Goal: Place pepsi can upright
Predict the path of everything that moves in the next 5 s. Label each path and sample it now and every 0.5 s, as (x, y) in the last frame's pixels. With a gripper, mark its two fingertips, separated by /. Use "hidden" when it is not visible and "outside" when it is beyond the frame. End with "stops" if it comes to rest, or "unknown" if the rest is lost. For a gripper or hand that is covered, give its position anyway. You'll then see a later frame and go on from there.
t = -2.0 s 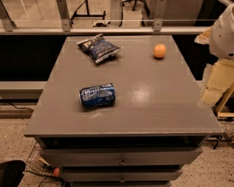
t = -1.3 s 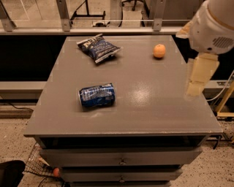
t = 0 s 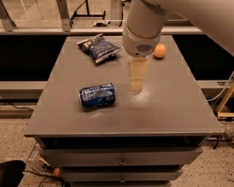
robot gripper with yellow fingers: (136, 93)/(127, 40) (132, 94)/(123, 42) (125, 98)/(117, 47) (119, 103)/(112, 53) (113, 108)/(107, 61) (109, 113)/(104, 68) (106, 117)/(102, 72) (104, 115)/(101, 78) (103, 110)/(100, 85) (102, 108)/(101, 89) (102, 109)/(101, 91)

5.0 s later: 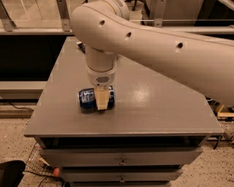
blue pepsi can: (97, 98) (98, 94) (101, 85) (105, 77) (107, 76) (109, 76) (110, 80) (111, 81) (112, 84) (114, 86) (116, 88)
robot gripper with yellow fingers: (102, 109)/(101, 91) (103, 106)/(103, 87) (105, 98)/(106, 79) (106, 91)/(109, 72) (106, 89)/(111, 71) (105, 89)/(112, 72) (105, 92)/(112, 75) (104, 93)/(112, 76) (105, 95)/(113, 78) (105, 97)/(115, 80) (107, 98)/(118, 82)

